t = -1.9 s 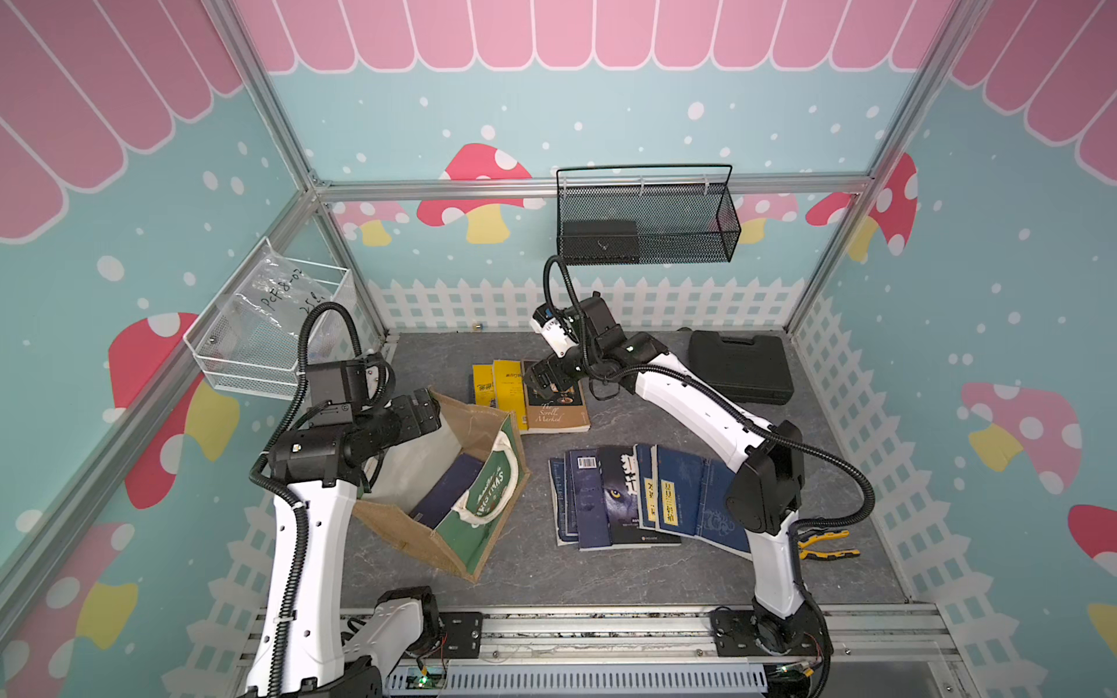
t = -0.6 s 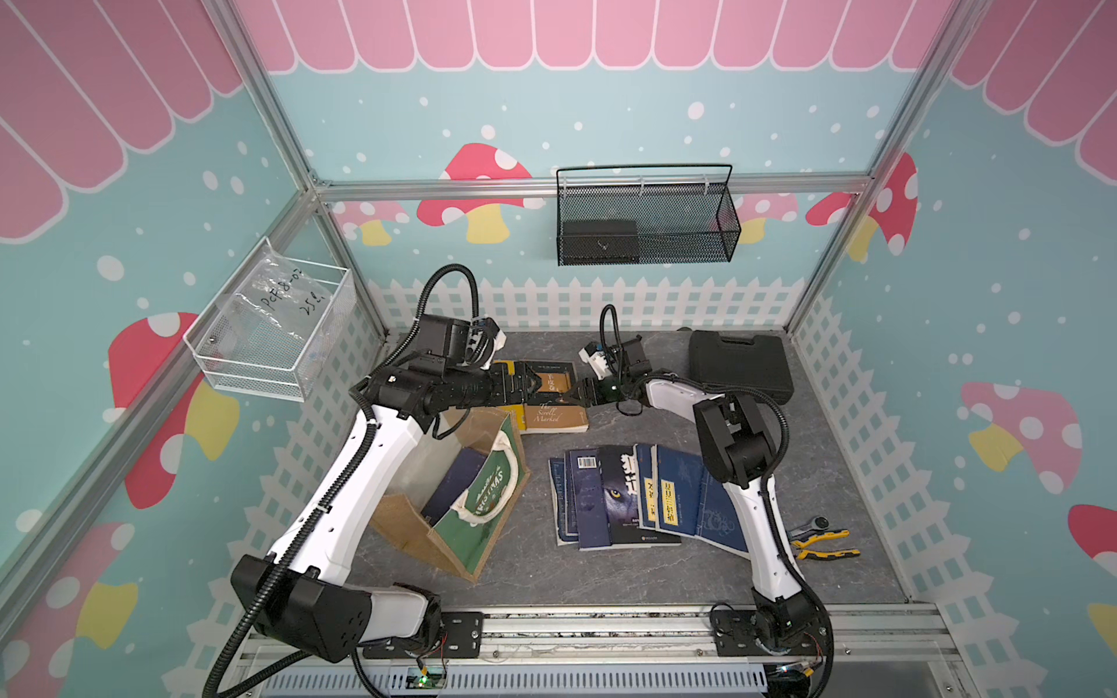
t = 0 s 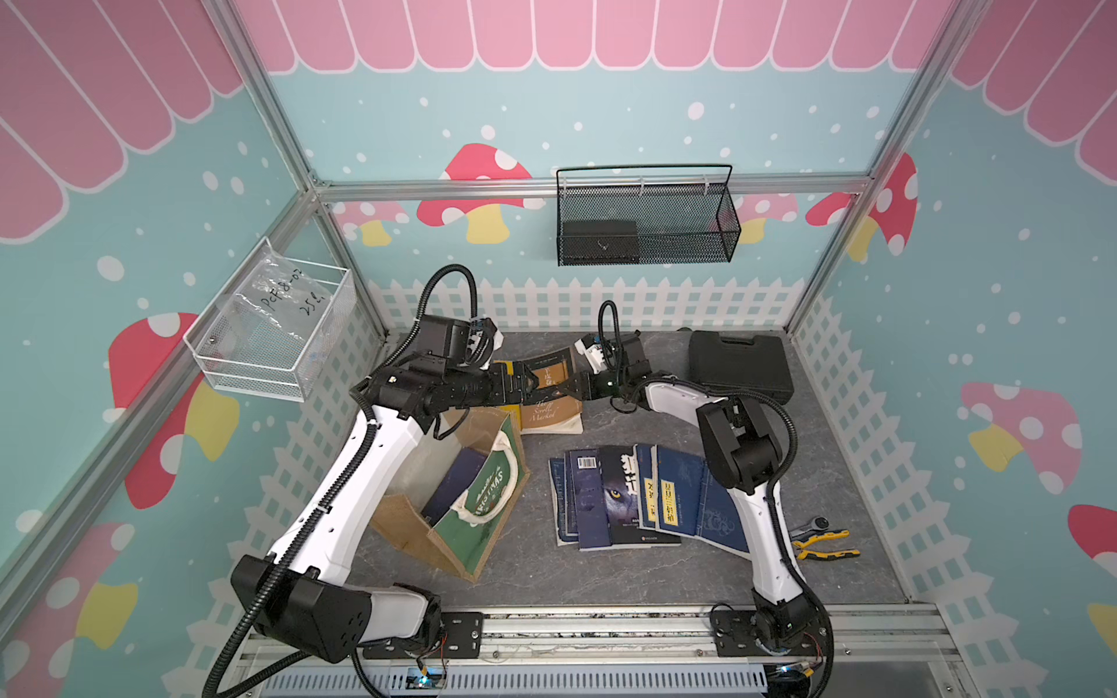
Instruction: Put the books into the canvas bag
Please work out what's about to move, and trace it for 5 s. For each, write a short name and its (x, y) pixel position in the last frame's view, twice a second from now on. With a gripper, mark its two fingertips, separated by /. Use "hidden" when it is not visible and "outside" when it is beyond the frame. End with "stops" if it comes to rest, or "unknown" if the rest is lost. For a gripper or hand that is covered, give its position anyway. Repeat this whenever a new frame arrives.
orange and black book: (550, 391) (578, 382) (606, 373) (613, 385) (620, 396) (597, 442) (567, 498) (542, 544) (539, 552) (535, 557) (530, 558)
robot's left gripper: (494, 386)/(536, 382) (500, 385)/(541, 382) (543, 383)/(582, 387) (574, 387)/(600, 391) (605, 379)/(613, 383) (585, 387)/(587, 389) (575, 417)/(579, 421) (581, 423)/(582, 423) (565, 408)/(588, 424) (520, 382)/(551, 389) (510, 379)/(541, 386)
robot's right gripper: (559, 387)/(568, 385) (571, 383)/(572, 383) (616, 370)/(617, 369) (644, 386)/(643, 384) (643, 402)/(642, 400) (638, 404)/(640, 384) (634, 412)/(638, 376) (616, 453)/(619, 422) (594, 555)/(603, 505) (575, 577)/(587, 525) (572, 578)/(586, 521)

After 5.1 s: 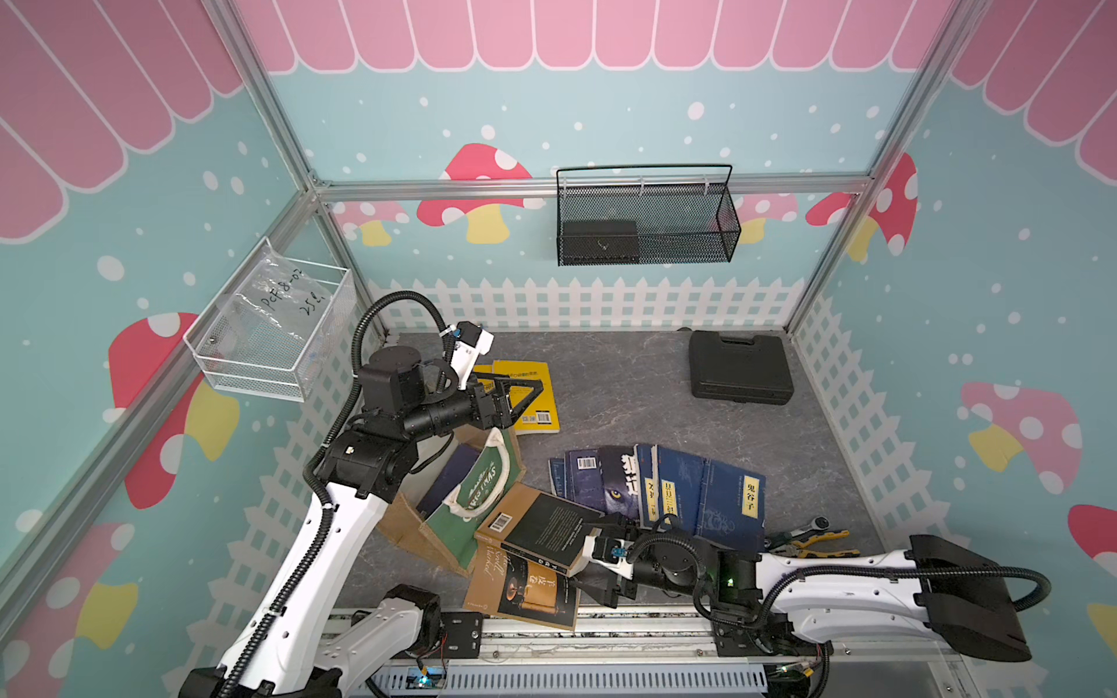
orange and black book: (529, 558) (534, 551) (529, 544) (541, 526) (553, 508) (535, 462) (546, 444) (549, 437) (548, 432) (547, 427) (540, 418)
robot's left gripper: (510, 380)/(541, 386) (509, 383)/(540, 389) (514, 386)/(542, 394) (559, 420)/(582, 454) (576, 467)/(579, 473) (536, 431)/(540, 435) (534, 407)/(535, 410) (540, 416)/(539, 420) (531, 397)/(532, 400) (522, 389)/(524, 391) (525, 380)/(526, 382)
robot's right gripper: (571, 582)/(583, 525) (565, 554)/(572, 532) (560, 528)/(562, 520) (587, 458)/(589, 450) (600, 455)/(601, 447) (603, 474)/(612, 433) (623, 474)/(625, 433) (625, 471)/(607, 426) (625, 463)/(608, 433) (628, 454)/(624, 444) (587, 418)/(586, 416)

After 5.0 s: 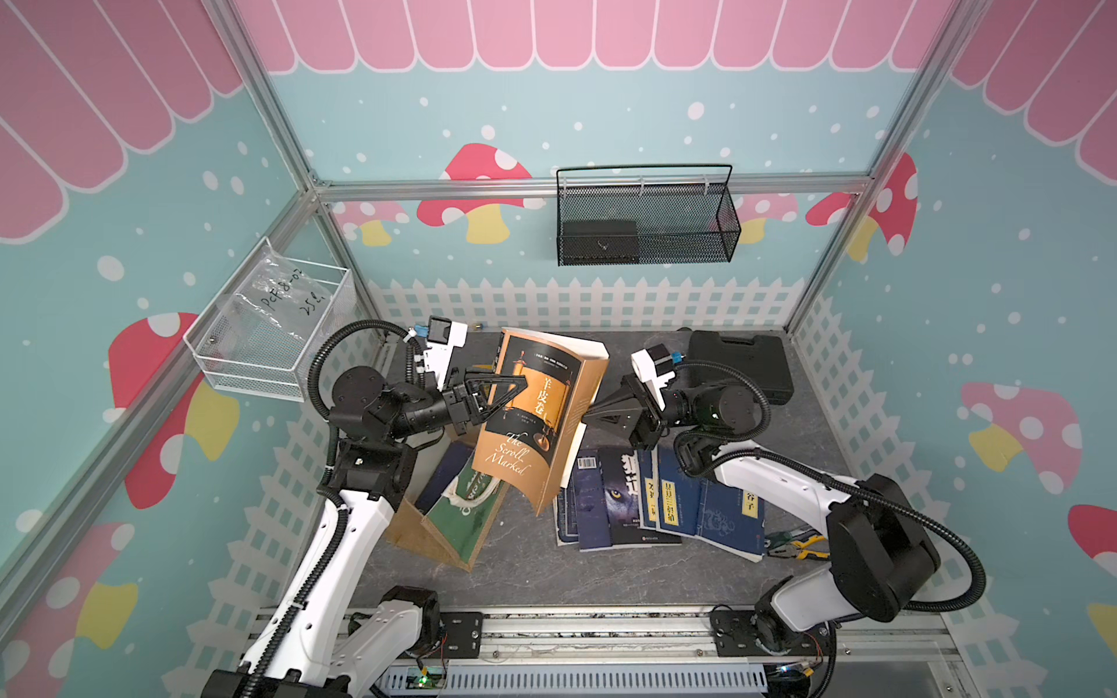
orange and black book: (539, 417) (541, 412) (543, 407) (543, 412) (545, 421) (554, 428) (560, 432) (576, 443) (579, 460) (581, 464) (524, 422)
robot's left gripper: (525, 379)/(525, 382) (525, 379)/(526, 382) (524, 375)/(524, 378) (525, 381)/(525, 384) (545, 402)/(545, 405) (547, 406)/(547, 410) (538, 391)/(549, 418) (555, 414)/(578, 443) (560, 406)/(579, 441) (576, 426)/(578, 431) (523, 396)/(528, 401)
robot's right gripper: (584, 417)/(582, 413) (549, 405)/(546, 382) (578, 372)/(597, 348) (598, 415)/(619, 373) (578, 413)/(589, 377) (594, 411)/(591, 385) (593, 411)/(592, 404) (603, 422)/(602, 416) (608, 438)/(607, 431) (609, 443)/(608, 437) (609, 439)/(604, 393)

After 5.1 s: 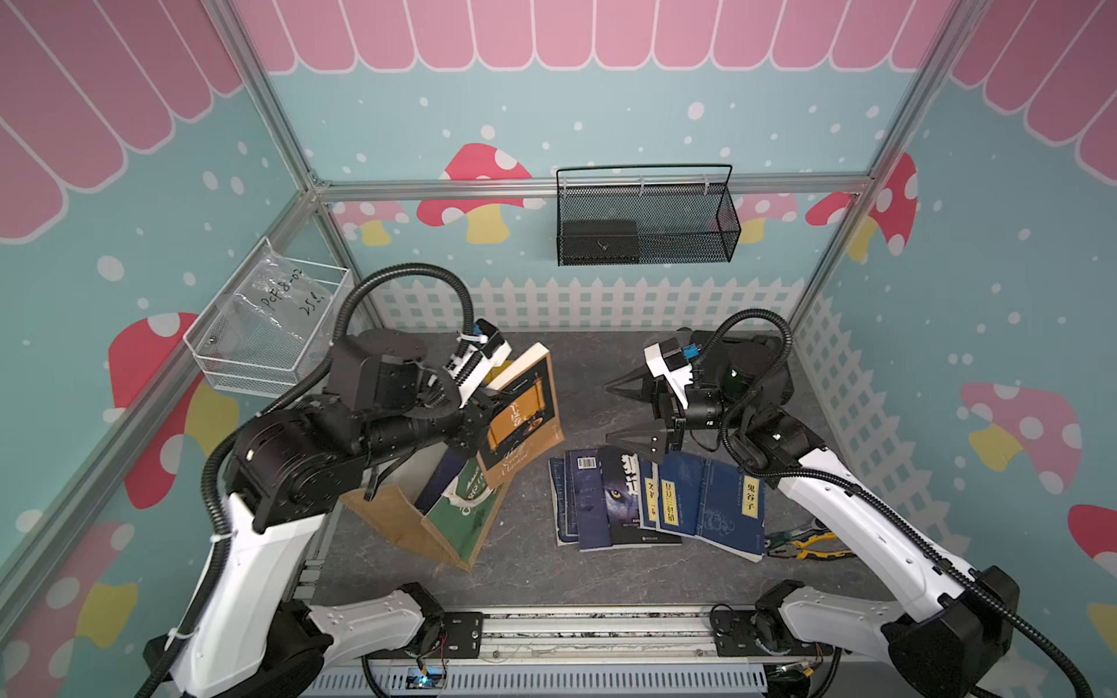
orange and black book: (515, 415) (407, 402) (405, 410) (408, 429) hidden hidden hidden hidden hidden hidden (443, 483)
robot's left gripper: (504, 393)/(510, 398) (381, 393)/(390, 395) (394, 399)/(403, 400) (410, 409)/(417, 407) (414, 420)/(420, 415) (421, 431)/(425, 426) (435, 435)/(439, 430) (428, 441)/(441, 422) (403, 433)/(428, 402) (434, 390)/(482, 364) (487, 380)/(536, 369)
robot's right gripper: (607, 436)/(604, 390) (601, 416)/(608, 377) (600, 414)/(609, 377) (599, 418)/(608, 382) (598, 420)/(607, 387) (597, 421)/(607, 388) (597, 422)/(606, 389) (597, 422)/(606, 389) (597, 421)/(607, 389) (569, 404)/(586, 388) (558, 411)/(579, 405)

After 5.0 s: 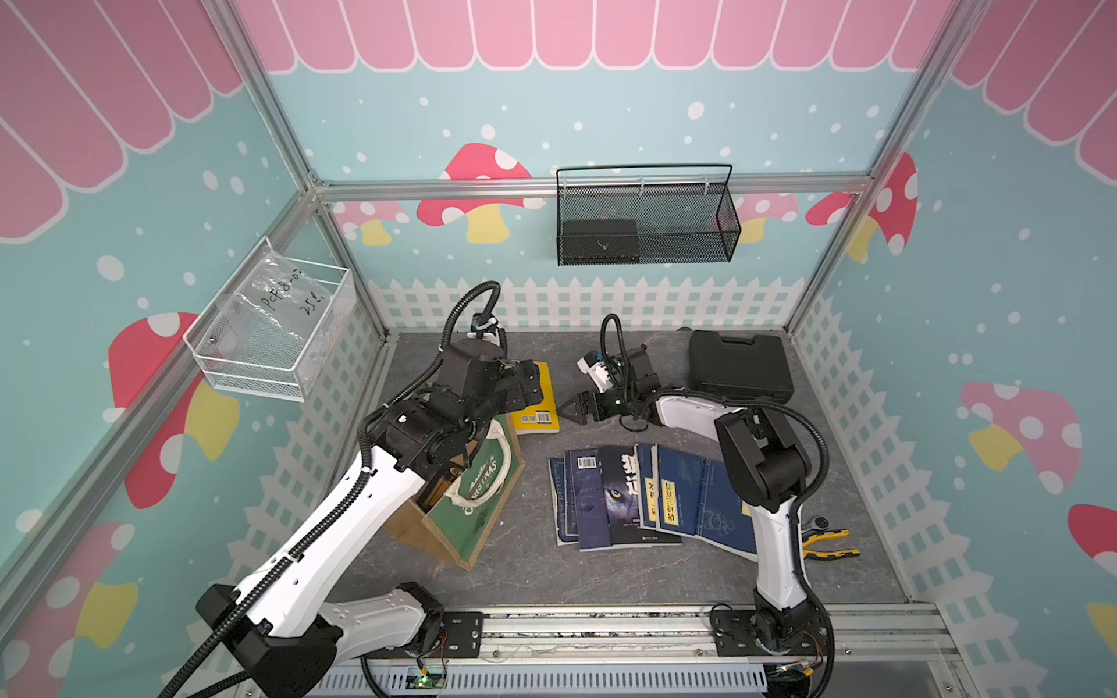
blue book with yellow label: (730, 508) (730, 508) (730, 508) (724, 507) (699, 503) (686, 503) (663, 488) (644, 480) (631, 482) (607, 486) (570, 458)
robot's left gripper: (487, 380)/(536, 369) (593, 429)/(638, 437) (651, 473)/(692, 482) (679, 478)/(718, 487) (648, 489)/(688, 493) (650, 491)/(661, 491) (639, 459)/(642, 460) (623, 451)/(625, 452) (598, 449)/(613, 463) (576, 455)/(596, 480) (582, 464)/(584, 466)
robot's right gripper: (558, 411)/(579, 405) (627, 421)/(661, 419) (720, 469)/(757, 495) (727, 476)/(761, 504) (688, 472)/(715, 490) (672, 472)/(698, 484) (668, 460)/(685, 454) (661, 465)/(668, 441) (651, 463)/(650, 460) (625, 484)/(622, 480) (601, 477)/(597, 464)

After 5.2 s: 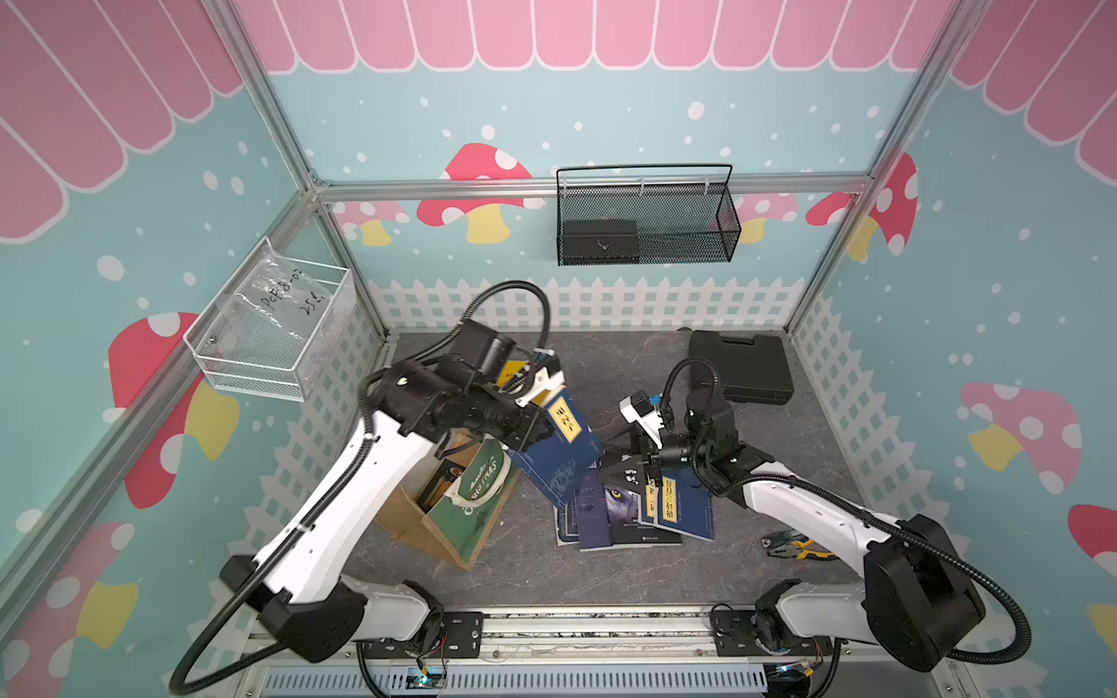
blue book with yellow label: (555, 447) (438, 407) (431, 431) (440, 445) hidden (440, 478) hidden hidden (440, 478) stops
robot's left gripper: (549, 431)/(552, 433) (414, 405)/(418, 403) (408, 424)/(411, 420) (433, 432)/(435, 429) (439, 435)/(451, 417) (413, 432)/(432, 404) (484, 388)/(521, 368) (607, 444)/(647, 443) (642, 470)/(680, 468) (630, 478)/(664, 473) (635, 477)/(661, 471)
robot's right gripper: (598, 475)/(598, 446) (604, 461)/(612, 435) (605, 458)/(614, 434) (605, 458)/(615, 434) (607, 458)/(617, 435) (609, 455)/(621, 433) (645, 428)/(666, 422) (675, 457)/(706, 468) (675, 475)/(705, 486) (663, 481)/(683, 483) (656, 482)/(674, 481)

